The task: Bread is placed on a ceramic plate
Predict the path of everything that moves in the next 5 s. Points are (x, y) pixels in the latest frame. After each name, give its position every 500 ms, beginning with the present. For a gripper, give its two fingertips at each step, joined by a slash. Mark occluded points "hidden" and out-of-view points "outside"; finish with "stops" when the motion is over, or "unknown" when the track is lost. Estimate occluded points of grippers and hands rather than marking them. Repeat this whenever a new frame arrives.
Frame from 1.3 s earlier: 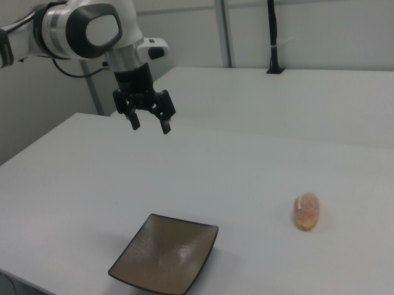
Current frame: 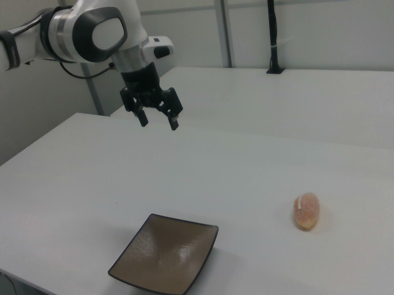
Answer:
bread roll: (307, 211) (307, 211) (307, 211) (307, 211) (306, 212) (305, 212) (304, 213) (306, 205) (302, 195) (264, 186) (223, 199)
gripper: (175, 128)/(147, 126) (205, 120)/(176, 120) (233, 129)/(203, 132) (275, 157)/(245, 161) (302, 177)/(271, 181) (313, 188)/(283, 192) (317, 198)/(288, 202) (313, 203)/(300, 205) (317, 177)/(305, 180) (280, 167)/(267, 168) (230, 196)/(216, 196)

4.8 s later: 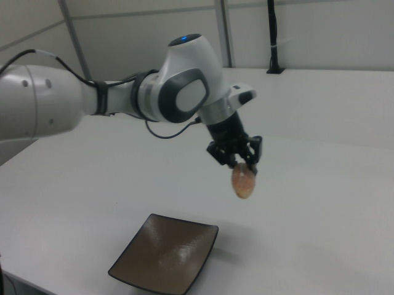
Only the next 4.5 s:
bread roll: (243, 181) (197, 224) (184, 235) (173, 245) (168, 254) stops
gripper: (255, 174)/(241, 175) (209, 219)/(196, 218) (194, 229)/(181, 228) (193, 237)/(168, 235) (195, 234)/(163, 232) (191, 199)/(161, 194) (182, 151)/(153, 144) (176, 134)/(147, 130) (172, 133)/(145, 131) (169, 138)/(142, 134)

